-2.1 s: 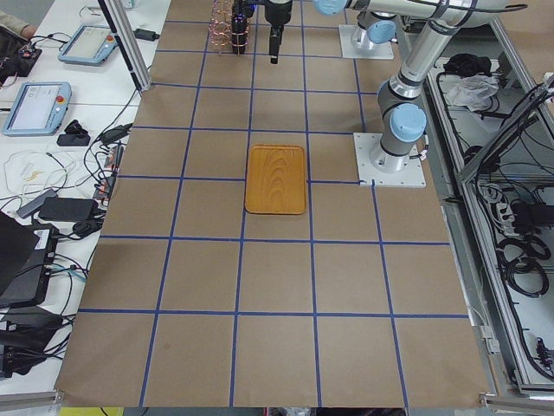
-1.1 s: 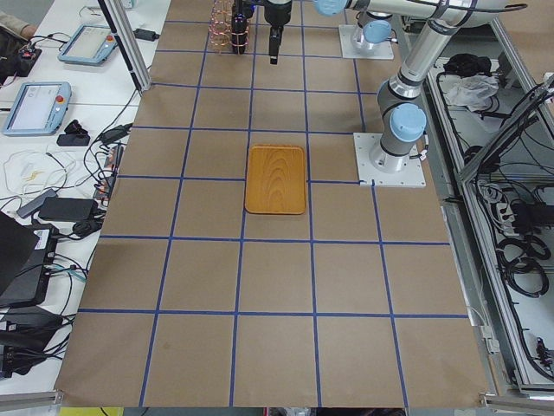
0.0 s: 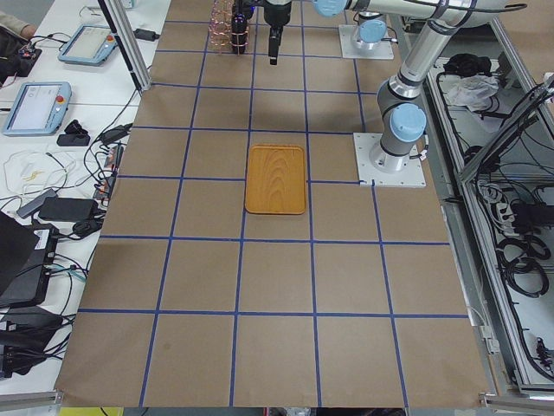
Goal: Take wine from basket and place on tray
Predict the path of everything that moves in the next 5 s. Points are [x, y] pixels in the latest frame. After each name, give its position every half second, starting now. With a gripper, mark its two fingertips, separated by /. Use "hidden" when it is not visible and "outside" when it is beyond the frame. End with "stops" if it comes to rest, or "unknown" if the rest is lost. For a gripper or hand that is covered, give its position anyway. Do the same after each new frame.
dark wine bottle: [241, 19] [240, 13] [239, 7] [239, 3] hidden hidden [274, 52] [275, 62] [277, 74] stops
robot's left gripper: [274, 65]/[277, 47] [273, 65]/[276, 48] [273, 65]/[276, 48] [273, 66]/[276, 49] [273, 68]/[276, 50] [272, 70]/[275, 52] [271, 79]/[273, 61] [270, 91]/[272, 72] [272, 94]/[275, 74] stops
robot's right gripper: outside [239, 0]/outside outside outside outside outside [275, 19]/[276, 14] [278, 48]/[279, 43] [281, 57]/[283, 52] [279, 56]/[282, 46] [268, 22]/[270, 9]

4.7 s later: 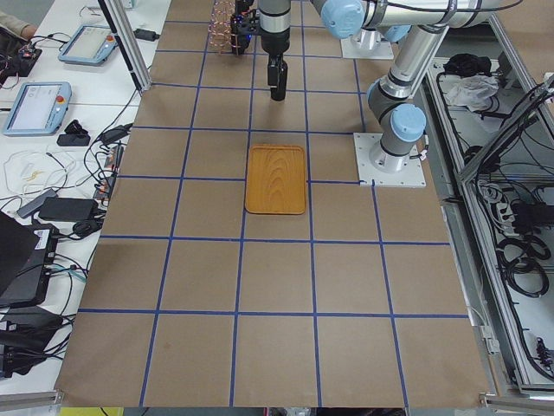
dark wine bottle: [278, 76] [278, 76] [278, 76] [278, 76] [278, 76] [278, 76] [278, 76] [278, 76] [278, 75] [273, 77] [260, 85]
robot's left gripper: [275, 93]/[278, 73] [273, 87]/[277, 67] [272, 61]/[276, 44] [279, 48]/[284, 32] [280, 52]/[287, 38] [279, 58]/[286, 44] [279, 60]/[285, 50] [280, 61]/[284, 52] [281, 60]/[283, 55] [279, 58]/[281, 53] [265, 65]/[267, 59]
robot's right gripper: [273, 44]/[276, 30] [267, 7]/outside outside outside outside outside outside stops

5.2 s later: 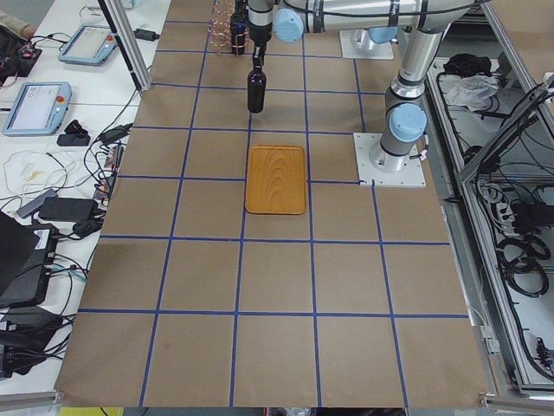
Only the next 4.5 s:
dark wine bottle: [256, 88] [262, 110] [267, 133] [272, 155] [274, 158] stops
robot's left gripper: [260, 72]/[261, 66] [256, 97]/[258, 90] [263, 128]/[266, 121] [273, 143]/[275, 136] [275, 145]/[277, 137] [274, 146]/[275, 138] [273, 146]/[275, 138] [276, 144]/[278, 122] [271, 100]/[272, 80] [273, 69]/[275, 51]

